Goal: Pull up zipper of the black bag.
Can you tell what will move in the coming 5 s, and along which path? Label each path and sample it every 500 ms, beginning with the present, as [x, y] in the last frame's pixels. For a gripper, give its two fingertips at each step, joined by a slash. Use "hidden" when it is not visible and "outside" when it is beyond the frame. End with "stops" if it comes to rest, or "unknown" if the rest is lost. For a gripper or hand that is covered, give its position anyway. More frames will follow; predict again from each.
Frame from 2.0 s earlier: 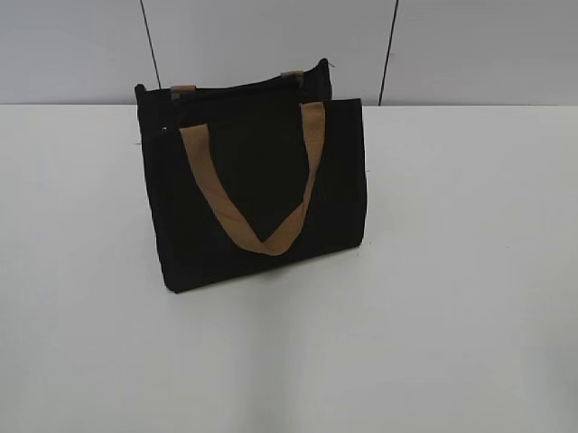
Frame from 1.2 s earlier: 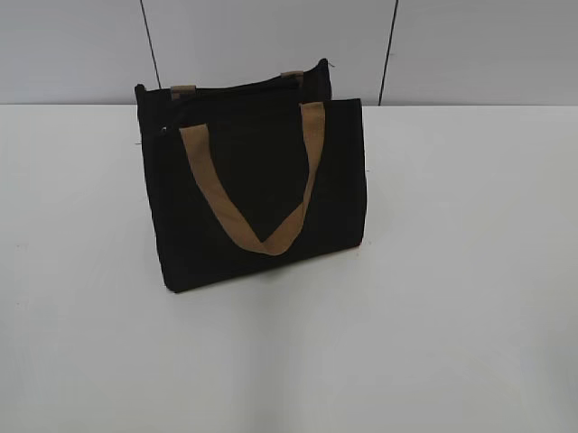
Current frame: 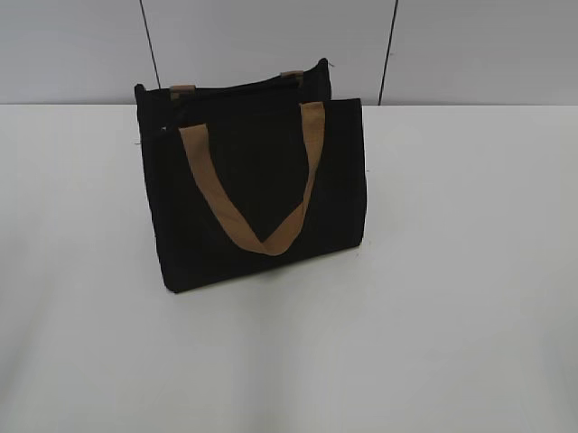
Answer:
metal zipper pull with ring: [163, 130] [163, 130] [163, 130] [163, 130] [163, 130] [163, 130] [163, 130] [162, 129] [150, 126] [137, 120] [143, 109]
robot's left gripper: outside [4, 178]/[43, 189] [71, 185]/[99, 207] [98, 172]/[117, 200] [128, 174]/[143, 197] [145, 176]/[158, 198] [162, 183]/[174, 205] [177, 191]/[181, 198] [167, 174]/[168, 175] [125, 137]/[126, 139] [92, 87]/[93, 88]
robot's right gripper: outside outside outside outside outside [561, 30]/outside [448, 14]/outside [382, 21]/outside outside [260, 9]/outside [182, 42]/[217, 30]

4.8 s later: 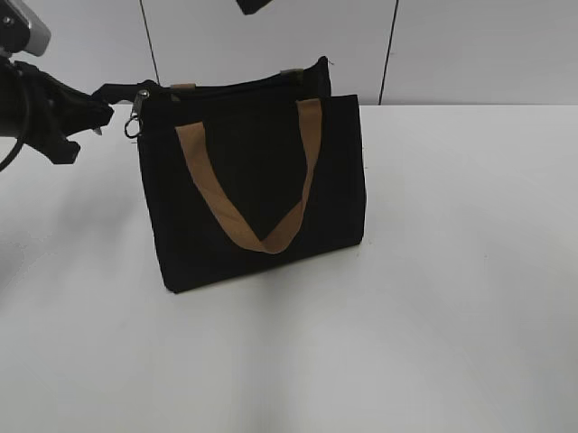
metal zipper pull with ring: [135, 115] [151, 103] [155, 101] [153, 98] [152, 96] hidden hidden hidden hidden hidden hidden
robot's left gripper: [103, 108]/[104, 109] [93, 74]/[94, 75] [89, 61]/[91, 62] [91, 58]/[92, 60] [92, 59]/[93, 60] [91, 59]/[93, 60] [91, 59]/[93, 60] [91, 59]/[93, 60] [91, 59]/[92, 60] [88, 60]/[89, 61] [88, 67]/[89, 69]
robot's right gripper: [234, 7]/outside [166, 63]/[202, 56] [162, 92]/[194, 80] [163, 112]/[188, 94] [156, 121]/[180, 103] [140, 128]/[157, 115] [134, 112]/[153, 101] [135, 119]/[153, 108] [145, 112]/[145, 112] [174, 109]/[174, 109] [222, 92]/[222, 92]

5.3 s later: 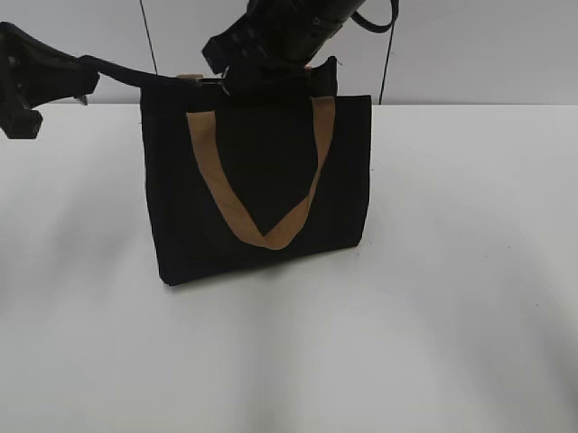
metal zipper pull with ring: [215, 82] [296, 86] [321, 83] [315, 87] [302, 93] stops
robot's left gripper: [85, 77]/[86, 78] [79, 88]/[80, 90] [83, 91]/[84, 92] [85, 91]/[88, 95] [29, 60]/[77, 75] outside outside stops
robot's right gripper: [252, 92]/[252, 92] [334, 90]/[334, 90] [356, 87]/[356, 87] [361, 81]/[366, 78] [386, 65]/[428, 37] outside outside outside stops

